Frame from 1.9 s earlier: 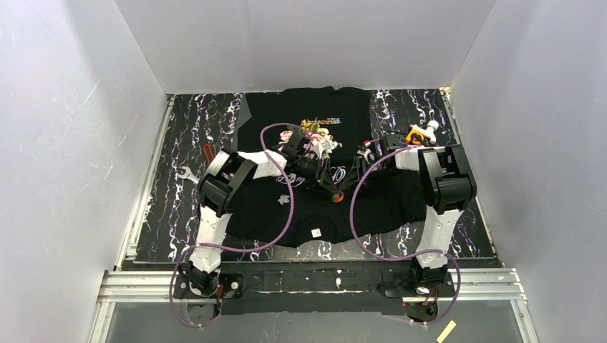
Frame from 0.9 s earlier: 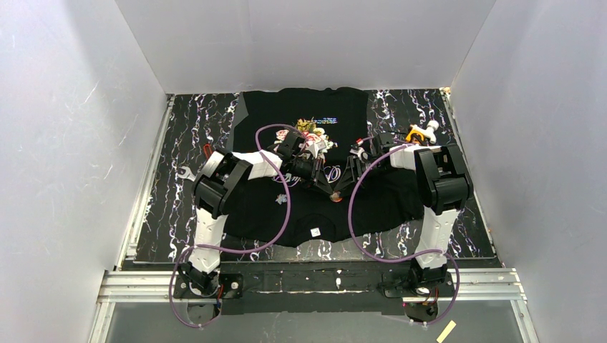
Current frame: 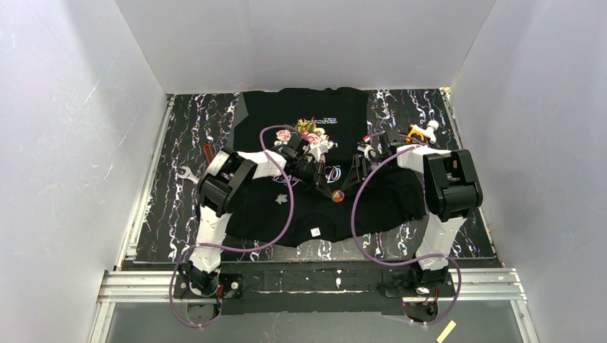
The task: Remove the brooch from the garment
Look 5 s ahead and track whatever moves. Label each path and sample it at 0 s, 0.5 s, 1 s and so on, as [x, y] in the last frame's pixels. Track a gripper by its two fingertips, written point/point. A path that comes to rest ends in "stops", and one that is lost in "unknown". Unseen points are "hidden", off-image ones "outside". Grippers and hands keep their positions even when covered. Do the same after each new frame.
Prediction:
round orange brooch: [338, 196] [337, 196] [335, 196] [332, 195] [330, 194] [326, 192] [322, 190] stops
left gripper: [333, 196]/[331, 198] [337, 196]/[334, 199] [336, 196]/[333, 199] [334, 196]/[331, 199] [331, 194]/[328, 197] [327, 192]/[324, 194] [323, 189]/[321, 191] stops
right gripper: [341, 190]/[345, 192] [336, 189]/[340, 191] [332, 188]/[337, 192] [329, 188]/[334, 192] [328, 187]/[333, 192] [330, 186]/[336, 189] [333, 185]/[340, 187] [335, 187]/[344, 188] [342, 190]/[352, 191] [341, 185]/[352, 186] [339, 179]/[350, 179]

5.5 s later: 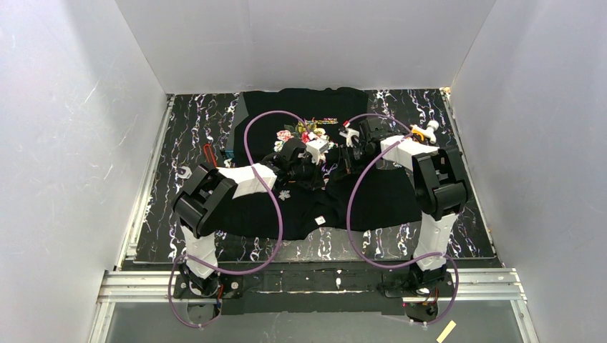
round orange brooch: [322, 187] [322, 186] [322, 186] [323, 186] [324, 186] [326, 187] [329, 189] [331, 191] stops
left gripper: [323, 186]/[321, 188] [323, 185]/[321, 187] [323, 185]/[321, 187] [324, 185]/[321, 187] [325, 185]/[323, 187] [327, 187]/[324, 189] [330, 189]/[327, 191] [331, 191]/[329, 193] stops
right gripper: [338, 173]/[349, 173] [337, 184]/[348, 184] [337, 192]/[348, 193] [336, 193]/[348, 194] [331, 191]/[342, 189] [334, 196]/[345, 193] [338, 198]/[348, 195] [337, 197]/[346, 193] stops

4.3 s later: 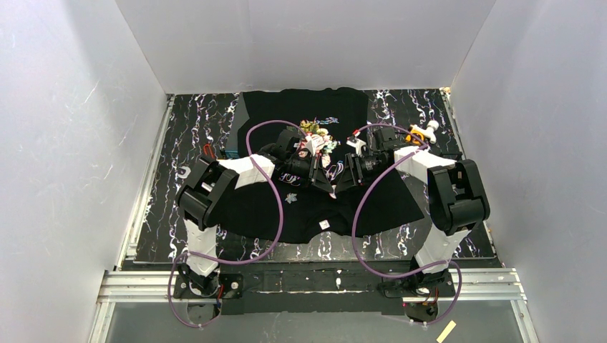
round orange brooch: [333, 192] [333, 193] [333, 194] [332, 194] [329, 189] [326, 175] [324, 159] [324, 154] stops
left gripper: [334, 192]/[331, 194] [334, 193]/[331, 195] [334, 193]/[331, 195] [333, 193]/[330, 195] [329, 189]/[327, 190] [325, 175]/[322, 177] [321, 159]/[320, 161] [320, 153]/[319, 155] stops
right gripper: [335, 192]/[340, 190] [335, 194]/[341, 191] [335, 195]/[342, 193] [336, 196]/[343, 193] [341, 198]/[351, 195] [347, 197]/[360, 193] [346, 180]/[357, 178] [339, 157]/[341, 160] [333, 155]/[335, 158] [328, 154]/[330, 157] [327, 153]/[329, 156]

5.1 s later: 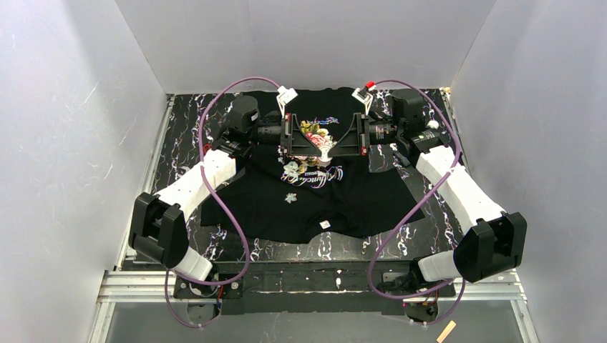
round orange brooch: [325, 153] [325, 160] [325, 164] [324, 166] stops
left gripper: [322, 153]/[321, 155] [319, 153]/[317, 155] [324, 161]/[323, 163] [326, 163]/[324, 166] [326, 164]/[324, 166] [325, 164]/[323, 167] [324, 164]/[322, 167] [321, 159]/[319, 162] [317, 156]/[314, 157] [328, 170]/[325, 172] [331, 169]/[328, 171]
right gripper: [327, 153]/[329, 156] [329, 159]/[331, 162] [328, 164]/[330, 166] [327, 166]/[329, 167] stops

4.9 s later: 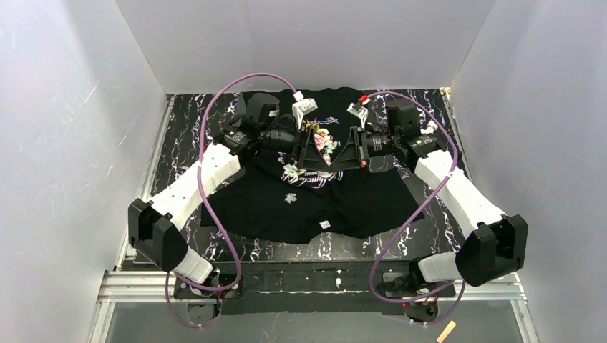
round orange brooch: [324, 170] [324, 170] [324, 170] [324, 171] [325, 172] [325, 173] [351, 169] [408, 166] hidden hidden hidden
left gripper: [331, 169]/[328, 171] [331, 169]/[328, 171] [330, 169]/[327, 171] [327, 166]/[324, 168] [324, 163]/[322, 165] [322, 160]/[319, 162] [299, 156]/[288, 157] [278, 156]/[260, 154] [273, 154]/[254, 150] [271, 149]/[253, 146] [271, 147]/[253, 144]
right gripper: [328, 169]/[330, 171] [328, 169]/[330, 171] [327, 169]/[329, 171] [328, 170]/[330, 172] [328, 172]/[330, 173] [329, 173]/[331, 175] [354, 169]/[357, 171] [410, 165]/[413, 168] [448, 167]/[452, 169] stops

